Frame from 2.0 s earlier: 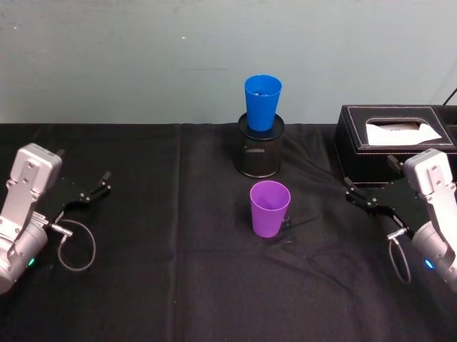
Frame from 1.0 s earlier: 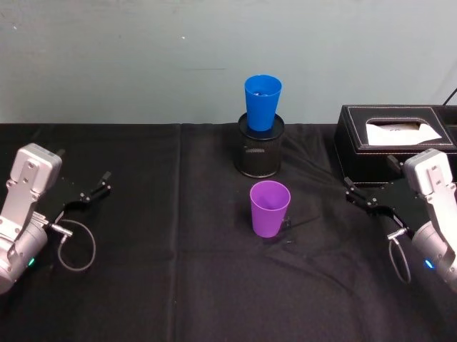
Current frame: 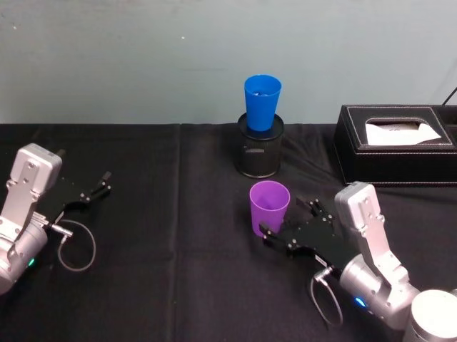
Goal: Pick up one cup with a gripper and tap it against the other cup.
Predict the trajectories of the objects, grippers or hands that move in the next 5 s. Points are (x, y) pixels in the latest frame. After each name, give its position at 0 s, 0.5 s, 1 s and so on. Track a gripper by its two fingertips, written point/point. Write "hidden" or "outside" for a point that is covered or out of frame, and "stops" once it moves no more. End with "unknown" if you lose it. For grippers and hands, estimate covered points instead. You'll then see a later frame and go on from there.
purple plastic cup: (269, 207) (267, 203) (264, 204) (264, 203) (270, 188) (279, 168) stops
robot's right gripper: (262, 227)/(298, 201) (252, 208)/(288, 189) (243, 207)/(279, 187) (244, 200)/(272, 185) (251, 186)/(279, 171) (261, 162)/(289, 148) stops

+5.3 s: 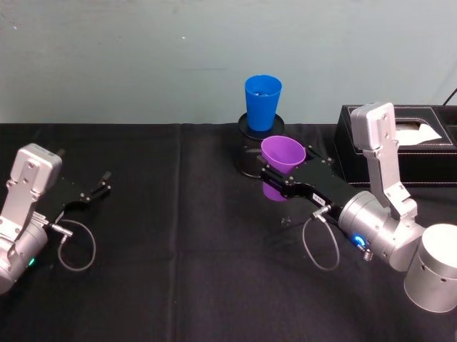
purple plastic cup: (281, 167) (281, 167) (281, 167) (281, 167) (281, 167) (281, 167) (281, 167) (281, 167) (281, 167) (278, 152) (272, 138)
robot's right gripper: (260, 161)/(288, 146) (260, 161)/(288, 146) (260, 161)/(288, 146) (260, 161)/(288, 146) (260, 161)/(288, 146) (260, 161)/(288, 146) (260, 161)/(288, 146) (260, 161)/(288, 146) (260, 161)/(288, 146) (257, 148)/(286, 134) (253, 129)/(280, 119)

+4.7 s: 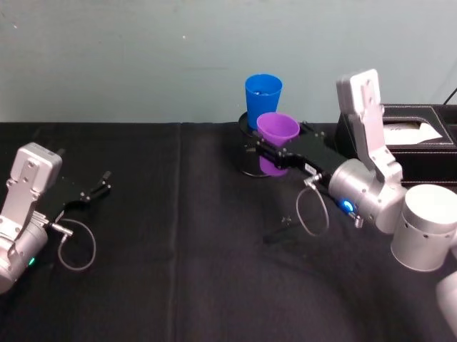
purple plastic cup: (276, 142) (268, 135) (268, 125) stops
robot's right gripper: (256, 137)/(284, 124) (249, 127)/(276, 117) (249, 117)/(276, 108) stops

